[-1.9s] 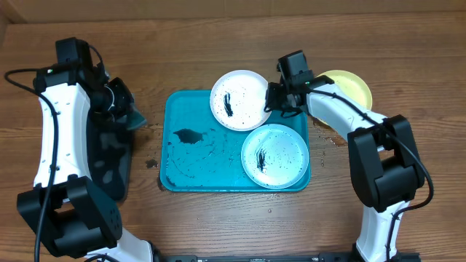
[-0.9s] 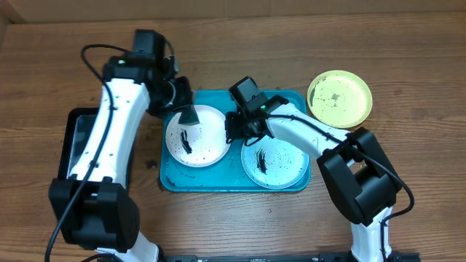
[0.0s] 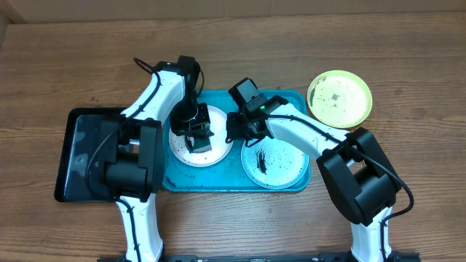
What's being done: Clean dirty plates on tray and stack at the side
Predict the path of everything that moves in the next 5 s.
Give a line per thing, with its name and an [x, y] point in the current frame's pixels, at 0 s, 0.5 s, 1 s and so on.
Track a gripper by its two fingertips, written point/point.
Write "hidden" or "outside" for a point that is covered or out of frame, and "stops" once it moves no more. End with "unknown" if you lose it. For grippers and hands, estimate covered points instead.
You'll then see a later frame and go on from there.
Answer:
white plate: [201, 136] [199, 133] [202, 133] [202, 133] [202, 131] [202, 134] [198, 137] [199, 133] [205, 121] [194, 101] [197, 103]
green sponge: [201, 140] [178, 138] [207, 124] [199, 138] [178, 131] [200, 138] [195, 143] [164, 135] [127, 114] [112, 117] [111, 119]
robot's left gripper: [197, 137]/[197, 137] [170, 133]/[170, 133] [210, 120]/[210, 120] [197, 136]/[197, 136] [175, 127]/[175, 127] [208, 134]/[209, 134] [185, 141]/[185, 141] [167, 131]/[167, 131] [119, 100]/[119, 100] [103, 116]/[103, 116] [104, 116]/[104, 115]
robot's right gripper: [235, 132]/[235, 132] [233, 132]/[233, 132] [236, 131]/[236, 131] [236, 131]/[236, 131] [235, 131]/[235, 131] [234, 130]/[235, 130] [230, 132]/[230, 132] [232, 132]/[232, 132] [237, 110]/[237, 110] [214, 91]/[214, 91] [202, 92]/[202, 92]

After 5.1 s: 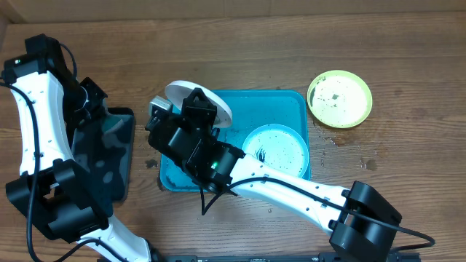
white plate: [199, 104] [231, 93] [263, 81] [299, 78] [341, 87] [341, 94] [340, 98] stops
light blue plate: [275, 156] [275, 156] [275, 156] [275, 156] [275, 156] [275, 156] [275, 156] [275, 156] [273, 156] [271, 156] [260, 150]
green sponge: [111, 119] [111, 119] [111, 119] [112, 119] [116, 119] [116, 119] [117, 118] [118, 116] [119, 116] [119, 116] [132, 111]
robot's left gripper: [104, 116]/[104, 115] [104, 116]/[105, 115] [105, 115]/[105, 115] [105, 114]/[105, 114] [110, 112]/[110, 112] [110, 112]/[110, 112] [114, 110]/[114, 110] [113, 109]/[113, 109] [113, 109]/[113, 109] [113, 109]/[113, 109] [124, 106]/[124, 105]
robot's right gripper: [203, 92]/[203, 92] [208, 88]/[208, 88] [259, 81]/[259, 81] [358, 76]/[358, 76] [372, 89]/[379, 93] [328, 104]/[339, 109] [285, 128]/[303, 125] [286, 136]/[301, 131] [291, 149]/[304, 145] [289, 159]/[304, 159] [288, 158]/[289, 158]

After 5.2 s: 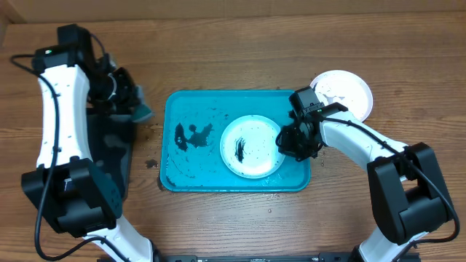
light blue plate: [253, 146] [247, 133] [235, 145] [238, 143] [239, 143] [237, 142] [237, 141] [239, 141] [239, 141] [241, 131] [239, 103]
green sponge: [141, 108] [208, 114] [251, 134] [245, 140] [241, 145] [224, 146] [233, 145] [242, 146] [214, 131] [168, 103] [117, 134]
robot's left gripper: [140, 102]/[140, 102] [210, 111]/[210, 111] [250, 129]/[251, 129] [242, 137]/[242, 137] [240, 142]/[240, 142] [205, 148]/[205, 148] [239, 122]/[239, 122] [241, 146]/[241, 146] [204, 127]/[204, 127] [164, 97]/[164, 97] [104, 136]/[104, 136]
robot's right gripper: [284, 152]/[284, 152] [278, 138]/[278, 138] [267, 148]/[267, 148] [272, 146]/[272, 146] [272, 145]/[272, 145] [268, 147]/[268, 147] [272, 145]/[272, 145] [271, 144]/[271, 144] [270, 145]/[270, 145] [273, 129]/[273, 129] [271, 87]/[271, 87]

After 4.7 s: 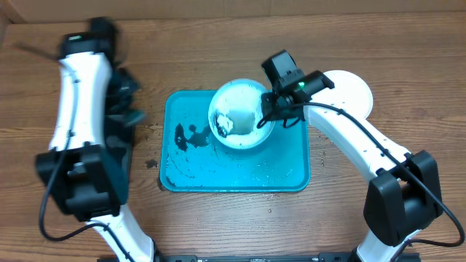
light blue plate: [242, 114] [237, 96] [237, 99] [245, 95] [251, 85] [266, 79] [283, 76] [343, 74] [343, 93] [340, 98] [340, 98]
green sponge: [130, 113] [108, 148] [90, 163] [87, 162] stops
robot's left gripper: [123, 109]/[123, 109] [99, 146]/[99, 146] [83, 157]/[93, 144] [82, 134]/[99, 114] [83, 132]/[108, 104] stops
robot's right gripper: [276, 108]/[276, 108] [270, 87]/[270, 87] [260, 88]/[260, 88] [270, 80]/[270, 80] [270, 81]/[270, 81] [253, 91]/[253, 91] [311, 79]/[311, 79] [389, 85]/[389, 85] [371, 105]/[374, 108] [342, 110]/[354, 120] [310, 120]/[342, 132]

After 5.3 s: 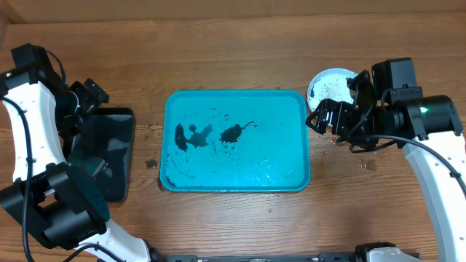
robot's left gripper: [82, 130]/[107, 102] [82, 130]/[107, 102] [82, 130]/[107, 102] [82, 130]/[107, 102] [82, 130]/[107, 102] [82, 130]/[107, 102] [82, 130]/[107, 102] [82, 130]/[107, 103] [109, 128]/[140, 110] [131, 149]/[167, 148] [133, 155]/[170, 157]
robot's right gripper: [308, 125]/[341, 135] [316, 134]/[351, 146] [336, 127]/[374, 129] [347, 150]/[384, 148] [343, 145]/[379, 142] [345, 146]/[382, 147] stops

